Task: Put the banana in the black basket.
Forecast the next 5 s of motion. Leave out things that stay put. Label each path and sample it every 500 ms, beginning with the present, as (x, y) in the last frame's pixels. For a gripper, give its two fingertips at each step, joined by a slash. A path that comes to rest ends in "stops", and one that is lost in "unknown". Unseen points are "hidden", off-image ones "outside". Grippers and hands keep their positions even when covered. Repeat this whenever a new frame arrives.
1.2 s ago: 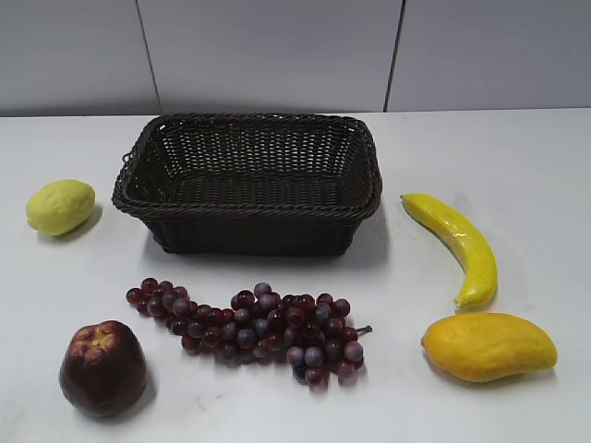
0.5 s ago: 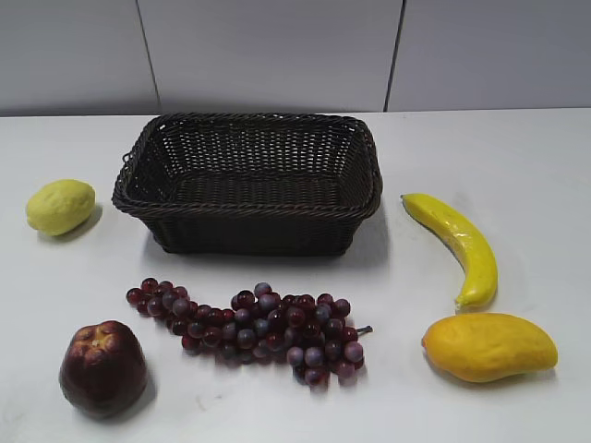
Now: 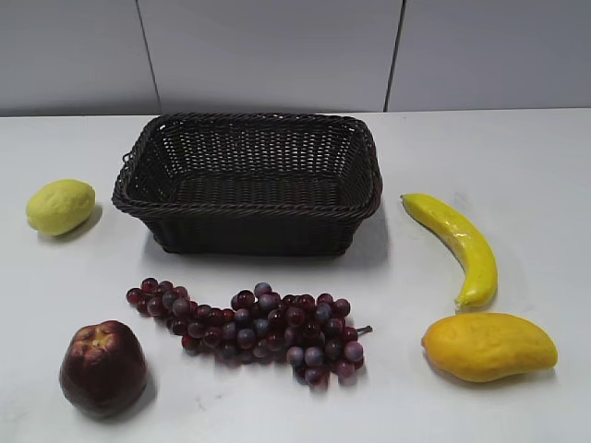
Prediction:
yellow banana: (461, 244) (461, 244) (461, 244) (461, 244) (461, 244) (461, 238) (460, 173) (380, 53) (312, 85) (273, 150) (272, 188)
robot's right gripper: outside outside (526, 205)/(583, 198) (462, 232)/(510, 223) (451, 257)/(495, 249) (453, 264)/(486, 259) (455, 195)/(483, 191) (375, 41)/(403, 40) (277, 117)/(303, 111) (269, 151)/(307, 139) (292, 84)/(335, 66)

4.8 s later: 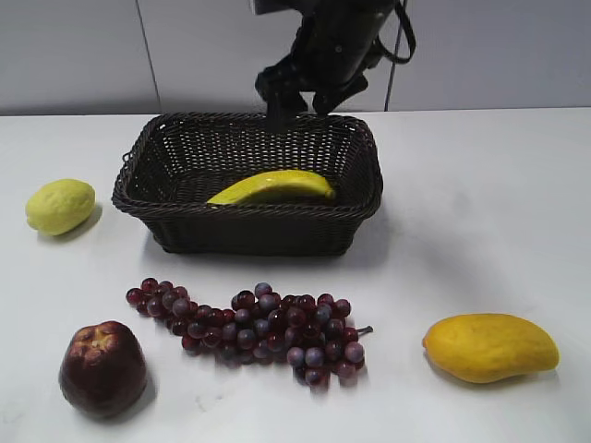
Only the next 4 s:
robot's right gripper: (275, 129)/(315, 114) outside (516, 103)/(581, 73) outside outside stops

